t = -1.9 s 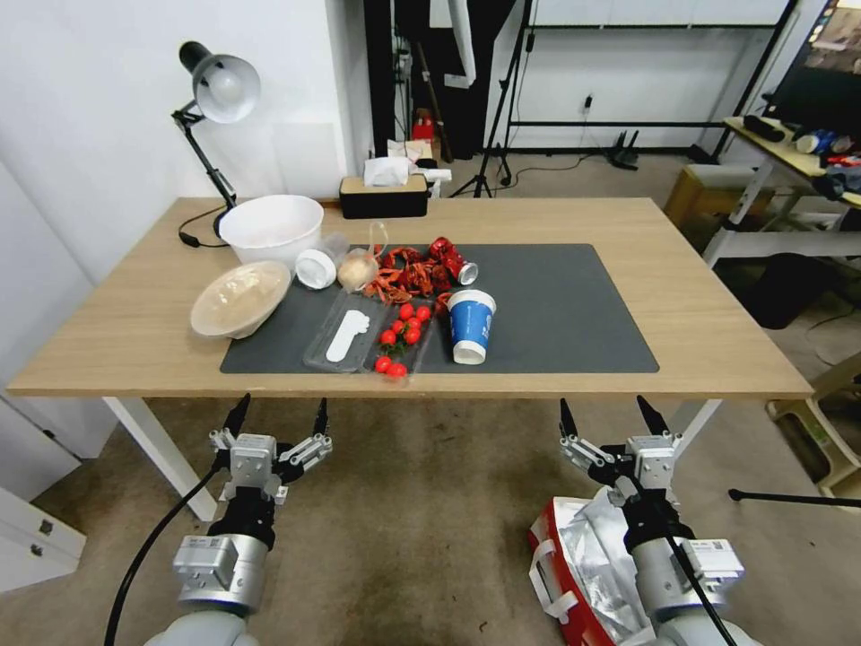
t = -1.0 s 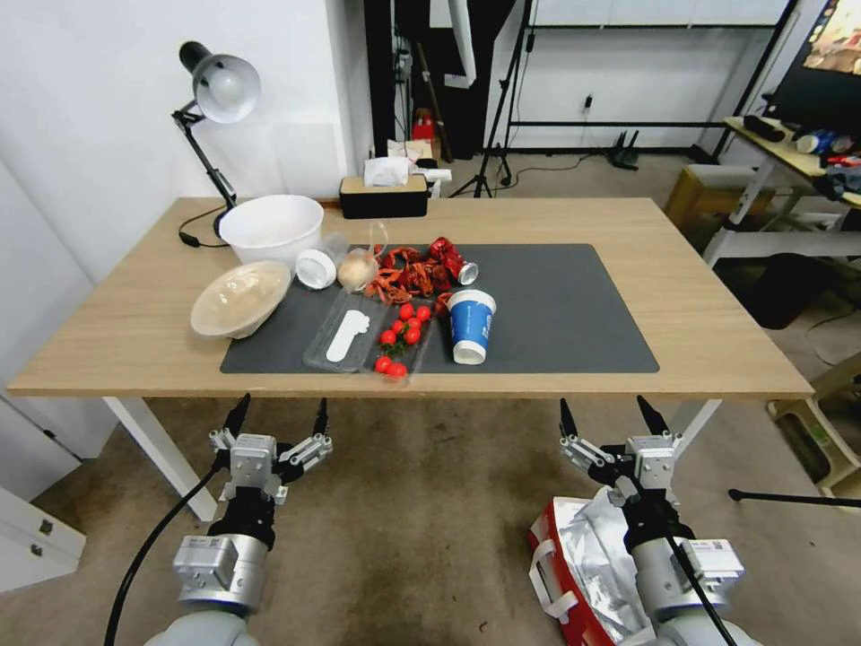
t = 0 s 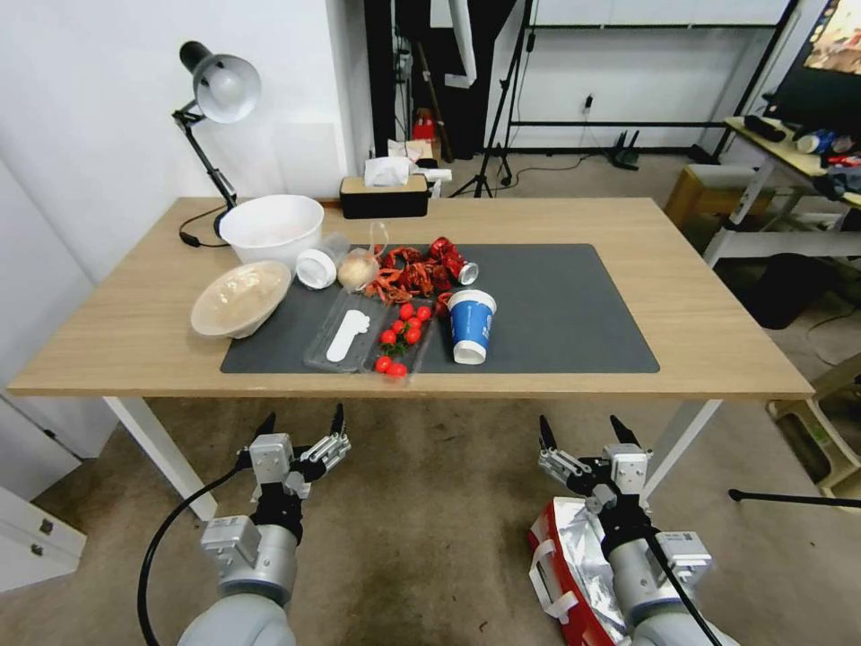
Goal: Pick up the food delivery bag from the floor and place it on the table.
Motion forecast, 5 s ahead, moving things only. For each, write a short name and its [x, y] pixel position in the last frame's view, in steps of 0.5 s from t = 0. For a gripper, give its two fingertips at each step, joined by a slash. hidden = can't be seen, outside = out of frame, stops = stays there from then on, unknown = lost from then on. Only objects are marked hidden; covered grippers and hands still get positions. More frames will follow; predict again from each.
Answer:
red and white insulated delivery bag: [608, 576] [608, 576] [609, 575] [613, 571] [617, 569] [622, 567] [625, 564] [629, 560] [633, 557] [637, 554] [641, 551]
robot's left gripper: [277, 413]/[342, 404] [277, 419]/[340, 408] [267, 427]/[329, 411] [266, 430]/[329, 415] [270, 432]/[332, 418] [270, 434]/[333, 419] [272, 435]/[334, 420] [273, 435]/[335, 421] [276, 437]/[337, 423] [276, 438]/[338, 424] [277, 444]/[338, 429]

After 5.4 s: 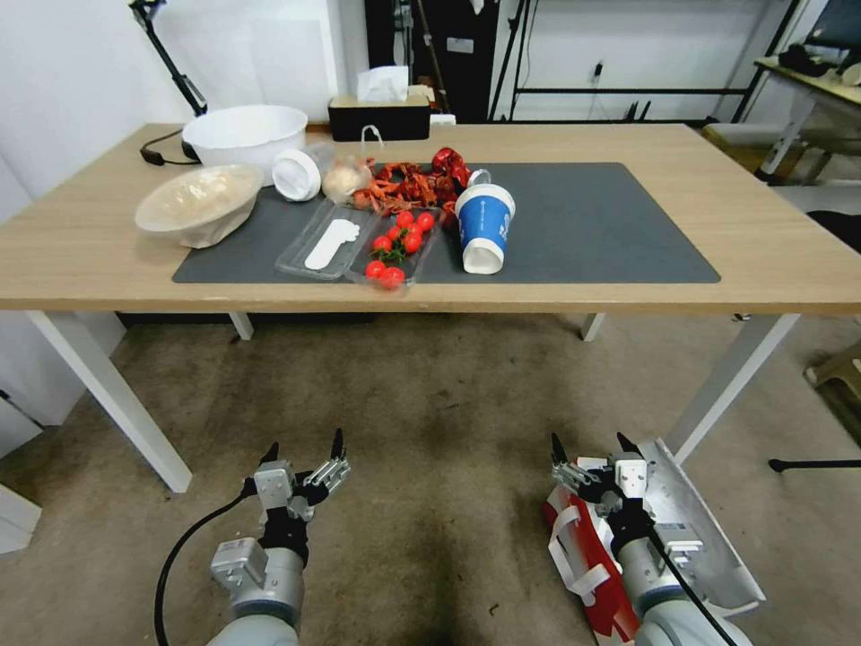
red and white insulated delivery bag: [644, 549] [648, 545] [652, 542] [657, 538] [661, 535] [666, 532] [671, 528] [676, 524] stops
robot's left gripper: [281, 443]/[341, 430] [280, 444]/[340, 430] [279, 445]/[339, 431] [279, 446]/[339, 431] [279, 447]/[339, 434] [282, 448]/[341, 434] [281, 448]/[340, 434] [280, 450]/[339, 435] [281, 450]/[339, 435] [285, 440]/[343, 429] [285, 426]/[346, 422]
robot's right gripper: [618, 435]/[555, 436] [618, 439]/[555, 440] [616, 437]/[553, 438] [615, 438]/[553, 439] [613, 440]/[552, 441] [615, 441]/[553, 442] [612, 442]/[551, 444] [614, 442]/[552, 443] [613, 437]/[552, 439] [622, 425]/[559, 429] [689, 402]/[624, 420]

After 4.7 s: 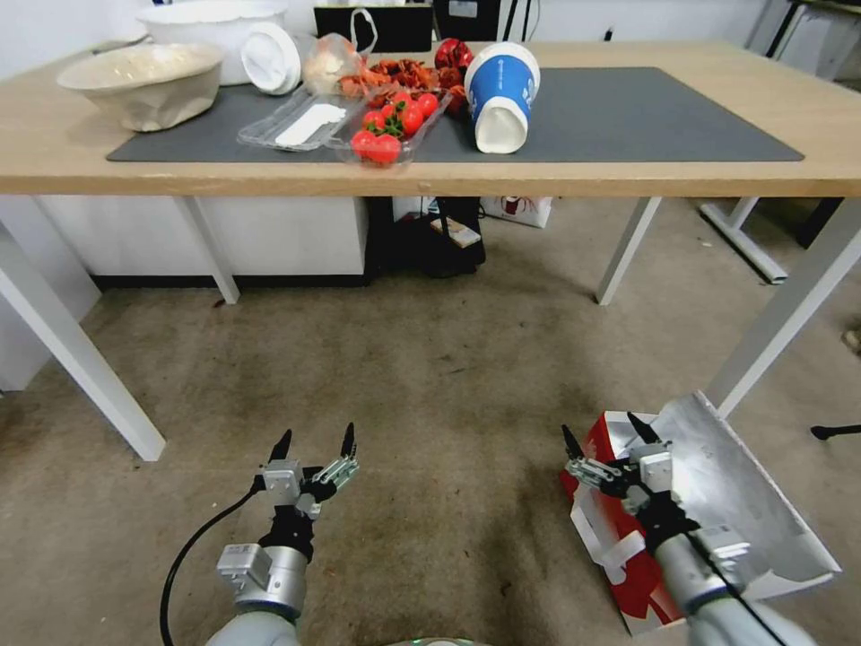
red and white insulated delivery bag: [681, 520] [681, 520] [681, 520] [681, 520] [681, 520] [680, 520] [678, 521] [677, 522] [659, 521] [682, 545] [704, 569]
robot's left gripper: [294, 430]/[353, 424] [283, 426]/[345, 422] [285, 424]/[348, 421] [289, 424]/[351, 421] [286, 427]/[348, 422] [285, 427]/[347, 422] [286, 427]/[347, 422] [282, 426]/[343, 421] [281, 424]/[342, 419] [281, 425]/[343, 420] [273, 422]/[335, 416]
robot's right gripper: [629, 414]/[566, 427] [730, 411]/[666, 430] [784, 460]/[723, 479] [778, 484]/[719, 501] [769, 482]/[712, 502] [773, 488]/[716, 508] [765, 497]/[717, 514] [745, 505]/[730, 510] [720, 492]/[720, 492] [724, 472]/[724, 472] [751, 487]/[751, 487]

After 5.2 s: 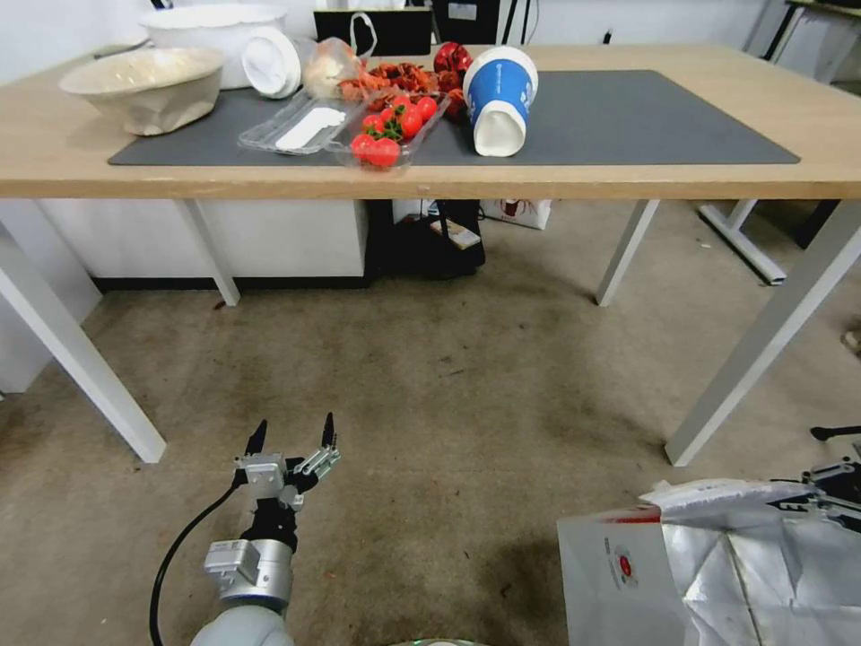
red and white insulated delivery bag: [713, 579] [701, 579] [689, 579] [677, 579] [668, 573] stops
robot's right gripper: [749, 493]/[749, 493] [735, 493]/[735, 493] [723, 495]/[723, 495] [694, 485]/[694, 485] [682, 475]/[682, 475] [681, 476]/[681, 476] [682, 480]/[682, 481] stops

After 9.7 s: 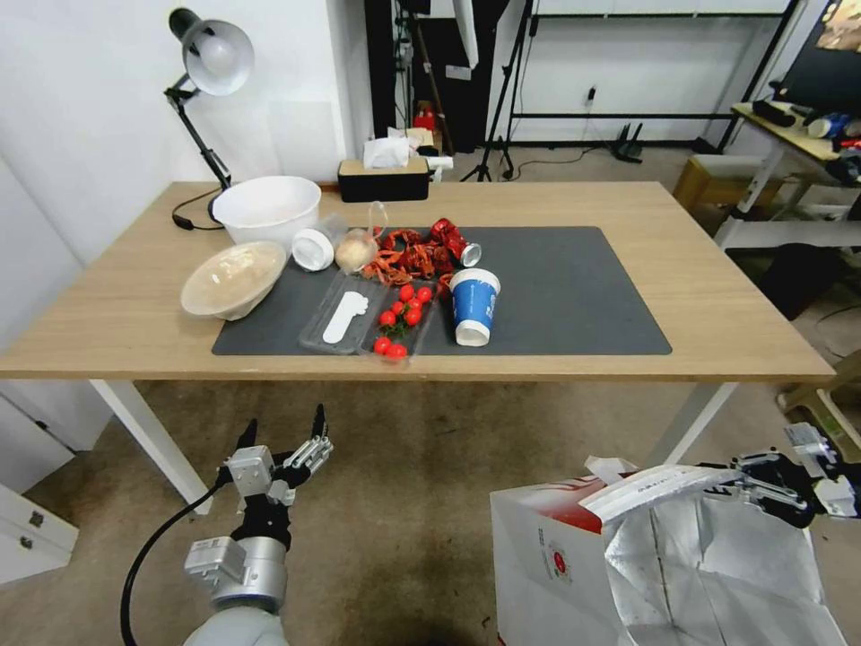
red and white insulated delivery bag: [661, 572] [660, 570] [659, 568] [662, 554] [665, 536] [661, 471] [652, 375] [647, 289] [655, 239] [659, 206] [660, 206]
robot's left gripper: [259, 419]/[322, 405] [258, 420]/[320, 405] [257, 420]/[320, 405] [254, 419]/[318, 404] [254, 420]/[318, 404] [248, 417]/[313, 400] [241, 417]/[307, 399] [238, 418]/[305, 400] [240, 417]/[306, 399] [243, 420]/[309, 404] [246, 421]/[312, 405]
robot's right gripper: [678, 475]/[678, 476] [678, 474]/[678, 474] [677, 474]/[677, 474] [689, 448]/[689, 448] [704, 420]/[704, 420] [736, 338]/[736, 338] [761, 270]/[761, 270] [779, 198]/[779, 198] [791, 160]/[791, 160] [784, 188]/[784, 187] [764, 225]/[764, 225]

